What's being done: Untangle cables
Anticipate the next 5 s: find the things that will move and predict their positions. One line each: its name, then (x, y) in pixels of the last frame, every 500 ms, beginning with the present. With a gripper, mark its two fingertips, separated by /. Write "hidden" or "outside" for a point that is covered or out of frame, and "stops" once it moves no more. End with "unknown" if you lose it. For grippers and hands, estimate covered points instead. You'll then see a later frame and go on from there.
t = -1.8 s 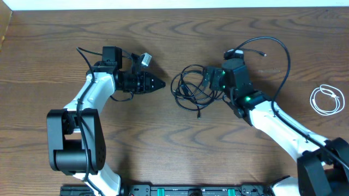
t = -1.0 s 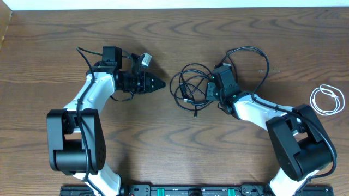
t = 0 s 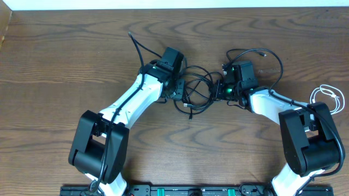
black cable: (198, 89) (198, 89) (198, 89) (198, 89) (198, 87) (194, 83) (188, 84) (182, 89) (178, 93) stops
robot's left gripper: (170, 91)/(180, 92) (169, 97)/(178, 99) (170, 98)/(180, 99) (174, 100)/(176, 100) (175, 94)/(176, 94) (165, 69)/(166, 69) (149, 57)/(151, 57) (109, 61)/(110, 61) (119, 65)/(120, 65) (152, 61)/(153, 60) (165, 41)/(166, 41)
robot's right gripper: (210, 89)/(210, 89) (210, 89)/(210, 89) (210, 89)/(210, 89) (211, 89)/(211, 89) (211, 89)/(211, 89) (211, 89)/(211, 89) (212, 87)/(217, 88) (216, 86)/(224, 87) (216, 79)/(237, 84) (197, 83)/(208, 83) (195, 91)/(202, 83)

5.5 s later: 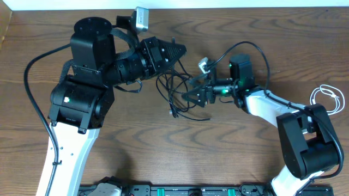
black cable: (177, 90) (181, 94) (190, 91) (202, 96) (214, 101) (218, 102) (216, 102) (215, 104) (214, 105) (211, 106) (208, 107)
robot's left gripper: (184, 49)/(185, 48) (192, 59)/(192, 59) (193, 63)/(193, 63) (192, 64)/(193, 63) (185, 59)/(186, 59) (182, 61)/(182, 61) (181, 61)/(182, 60) (181, 62)/(181, 62) (180, 63)/(181, 62) (180, 62)/(180, 62) (179, 65)/(180, 65)
robot's right gripper: (182, 96)/(188, 83) (175, 94)/(181, 83) (189, 81)/(189, 81) (225, 86)/(225, 86) (241, 86)/(241, 86) (230, 76)/(230, 76) (215, 78)/(215, 78) (200, 84)/(200, 84) (179, 92)/(181, 87) (165, 100)/(176, 96) (144, 118)/(161, 110)

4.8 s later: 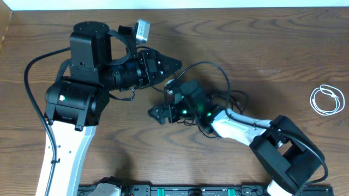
black cable: (208, 107) (208, 107) (208, 107) (208, 108) (207, 108) (207, 108) (203, 109) (201, 110) (200, 109) (198, 108) (195, 105)
robot's left gripper: (179, 64)/(180, 63) (179, 66)/(180, 65) (179, 66)/(180, 65) (179, 67)/(180, 66) (179, 71)/(179, 70) (177, 69)/(177, 68) (167, 64)/(167, 63) (156, 55)/(157, 54) (151, 54)/(151, 53) (142, 42)/(141, 41) (136, 21)/(135, 20)
robot's right gripper: (149, 113)/(164, 106) (140, 124)/(157, 114) (139, 123)/(156, 112) (137, 130)/(152, 114) (139, 130)/(155, 114) (149, 120)/(168, 105) (156, 115)/(173, 98) (171, 99)/(189, 86) (185, 84)/(199, 72) (185, 110)/(186, 89) (164, 118)/(171, 97)

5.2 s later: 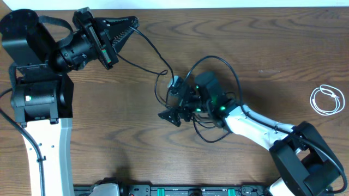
black cable: (194, 103) (191, 100) (191, 99) (192, 98) (194, 95) (198, 90) (201, 87) (208, 89) (215, 92) (213, 95) (207, 96)
robot's left gripper: (136, 21)/(135, 19) (134, 13)/(133, 12) (133, 13)/(133, 12) (133, 13)/(133, 12) (133, 13)/(133, 12) (133, 13)/(133, 12) (133, 13)/(133, 12) (134, 14)/(133, 13) (139, 40)/(139, 39) (118, 61)/(118, 60) (127, 71)/(128, 70)
robot's right gripper: (159, 115)/(170, 95) (158, 112)/(175, 96) (162, 99)/(164, 97) (161, 88)/(161, 88) (181, 61)/(181, 61) (221, 26)/(221, 26) (251, 27)/(251, 27) (274, 13)/(274, 13) (267, 49)/(267, 49) (255, 64)/(256, 64) (208, 73)/(208, 73)

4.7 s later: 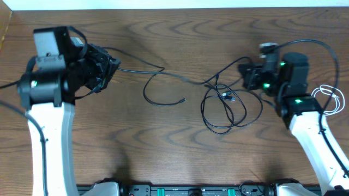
robot's left gripper: (118, 62)/(118, 61) (141, 77)/(142, 76) (157, 85)/(161, 83) (166, 87)/(176, 85) (171, 87)/(182, 81) (180, 91)/(189, 79) (185, 92)/(193, 79) (189, 94)/(195, 80) (193, 86)/(196, 75) (190, 85)/(190, 84) (168, 98)/(168, 97)
robot's right gripper: (237, 66)/(238, 66) (201, 73)/(201, 73) (205, 57)/(205, 57) (196, 54)/(196, 54) (189, 56)/(189, 56) (187, 55)/(187, 55) (187, 55)/(187, 55) (187, 54)/(187, 54) (187, 53)/(187, 53) (193, 63)/(200, 64) (205, 85)/(219, 88)

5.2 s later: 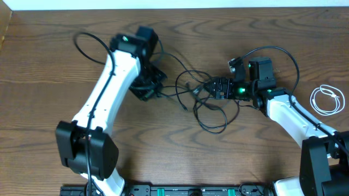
black cable: (199, 96) (162, 89) (149, 85) (142, 83) (139, 86) (137, 90) (135, 93) (132, 95) (137, 96) (145, 95) (158, 95)
robot's left gripper: (155, 96)/(156, 95) (135, 48)/(136, 47) (131, 12)/(131, 10) (104, 22)/(104, 21) (78, 47)/(78, 45) (73, 67)/(73, 66) (88, 88)/(88, 87) (92, 101)/(93, 100) stops
robot's right gripper: (205, 86)/(220, 87) (207, 85)/(223, 86) (189, 97)/(207, 90) (173, 97)/(193, 89) (163, 102)/(181, 96) (192, 98)/(207, 96) (177, 92)/(194, 89) (164, 98)/(180, 92) (175, 98)/(187, 94) (182, 92)/(199, 90) (205, 98)/(205, 98)

